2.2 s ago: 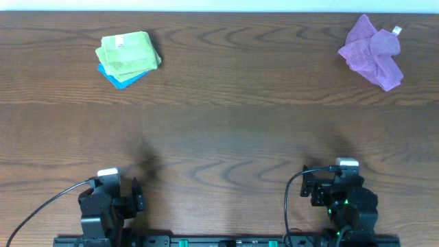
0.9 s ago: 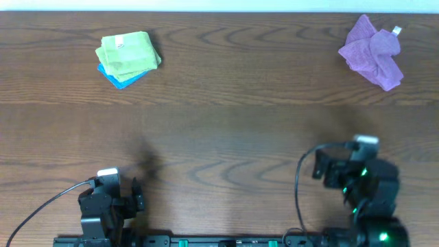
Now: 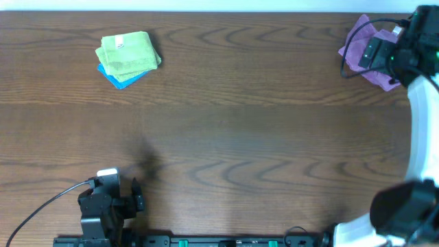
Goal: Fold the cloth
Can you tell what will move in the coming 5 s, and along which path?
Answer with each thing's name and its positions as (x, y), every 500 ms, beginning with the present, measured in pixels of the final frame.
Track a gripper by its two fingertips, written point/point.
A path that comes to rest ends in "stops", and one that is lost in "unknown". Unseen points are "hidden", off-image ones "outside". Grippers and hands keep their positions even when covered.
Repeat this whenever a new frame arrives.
purple cloth: (371, 53) (371, 53) (371, 53) (371, 53) (370, 52) (359, 57) (298, 80) (260, 91) (240, 105) (221, 118) (221, 118)
robot's right gripper: (367, 54)/(404, 67) (360, 45)/(391, 57) (379, 44)/(402, 59) (368, 50)/(386, 65) (375, 55)/(375, 55) (366, 50)/(366, 50) (305, 63)/(305, 63) (223, 107)/(223, 107) (229, 84)/(258, 75) (257, 78)/(286, 71) (246, 101)/(265, 91)

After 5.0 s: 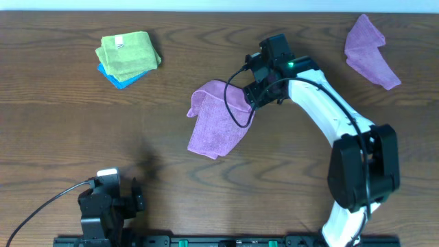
purple cloth: (221, 118) (221, 118) (221, 118) (221, 118) (235, 98) (252, 73) (252, 70) (253, 70) (257, 70) (261, 70) (263, 70)
robot's left gripper: (99, 185)/(135, 180) (99, 185)/(135, 180) (99, 185)/(135, 180) (99, 185)/(135, 180) (99, 184)/(135, 179) (106, 179)/(141, 176) (112, 177)/(146, 176) (121, 169)/(154, 169) (127, 166)/(157, 160) (136, 123)/(163, 115) (148, 115)/(170, 104)
robot's right gripper: (246, 101)/(265, 91) (240, 103)/(255, 96) (239, 104)/(249, 100) (244, 100)/(244, 100) (270, 49)/(270, 49) (271, 40)/(300, 36) (287, 58)/(310, 67) (276, 74)/(288, 84) (271, 75)/(280, 84) (272, 80)/(272, 80) (290, 74)/(290, 74)

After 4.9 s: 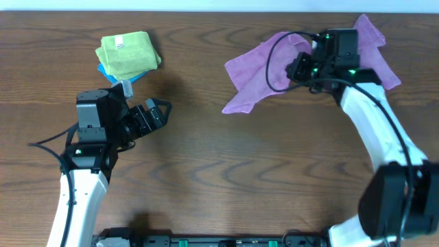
purple cloth: (265, 70) (257, 72) (249, 75) (245, 76) stops
robot's right gripper: (288, 69)/(288, 69) (286, 63)/(286, 63) (237, 71)/(237, 71) (206, 79)/(219, 78) (229, 76)/(243, 76) (232, 76)/(244, 77) (230, 79)/(242, 81) (223, 82)/(234, 84) (220, 82)/(230, 83) (215, 82)/(225, 83) (221, 85)/(221, 85)

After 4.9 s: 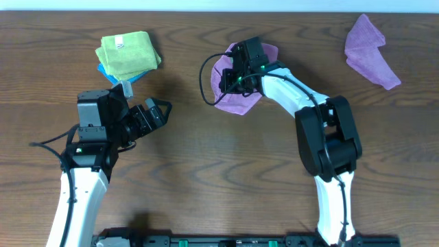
purple cloth: (243, 76) (250, 80) (257, 84) (264, 91) (270, 98) (276, 106) (276, 106) (276, 106) (274, 102) (271, 90) (267, 68)
robot's left gripper: (148, 116)/(170, 104) (153, 120)/(173, 104) (191, 121)/(211, 107) (210, 128)/(230, 115) (230, 138)/(249, 125) (246, 146)/(265, 133) (263, 140)/(283, 127) (267, 138)/(277, 133) (263, 134)/(264, 134) (246, 88)/(247, 88) (228, 45)/(229, 44)
robot's right gripper: (220, 85)/(220, 85) (250, 74)/(250, 74) (289, 95)/(289, 95) (307, 104)/(307, 104) (323, 127)/(323, 127) (317, 132)/(317, 132) (315, 132)/(315, 132) (314, 131)/(314, 131) (314, 128)/(314, 128) (306, 105)/(306, 105) (315, 57)/(315, 57)

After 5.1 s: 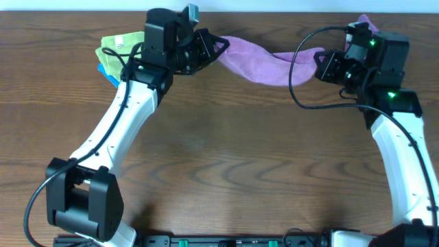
purple cloth: (267, 64) (261, 48) (256, 31) (249, 56) (245, 80) (250, 104) (250, 116) (250, 106) (249, 103) (247, 100) (246, 99)
robot's left gripper: (227, 42)/(227, 41) (219, 25)/(219, 25) (207, 19)/(207, 19) (202, 65)/(202, 65) (203, 94)/(204, 94) (213, 137)/(213, 137) (210, 146)/(211, 146) (213, 114)/(214, 113) (210, 93)/(211, 92) (205, 86)/(205, 86) (206, 90)/(206, 89)
robot's right gripper: (315, 55)/(315, 55) (317, 34)/(317, 34) (308, 17)/(308, 17) (298, 56)/(298, 56) (295, 89)/(295, 89) (295, 138)/(295, 138) (295, 145)/(295, 145) (299, 106)/(299, 106) (293, 96)/(293, 96) (288, 90)/(288, 90) (290, 87)/(290, 87)

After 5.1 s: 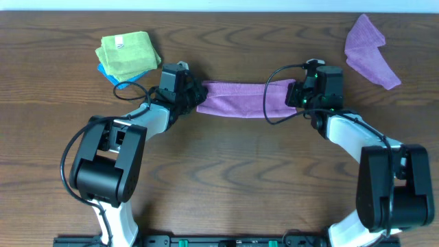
purple cloth: (246, 99) (246, 99) (246, 99) (246, 99) (246, 99) (246, 99) (246, 99) (246, 97) (245, 97) (238, 96) (233, 95)
robot's left gripper: (205, 90)/(206, 89) (192, 89)/(206, 79) (201, 70)/(204, 67) (212, 80)/(217, 78) (208, 88)/(212, 86) (208, 92)/(212, 90) (207, 97)/(211, 96) stops
robot's right gripper: (290, 85)/(292, 85) (287, 84)/(301, 87) (291, 93)/(307, 101) (284, 109)/(296, 121) (283, 113)/(295, 126) (283, 109)/(293, 122) (282, 101)/(292, 113) (283, 97)/(288, 104) (285, 98)/(285, 98) (272, 86)/(272, 86) (241, 76)/(241, 76)

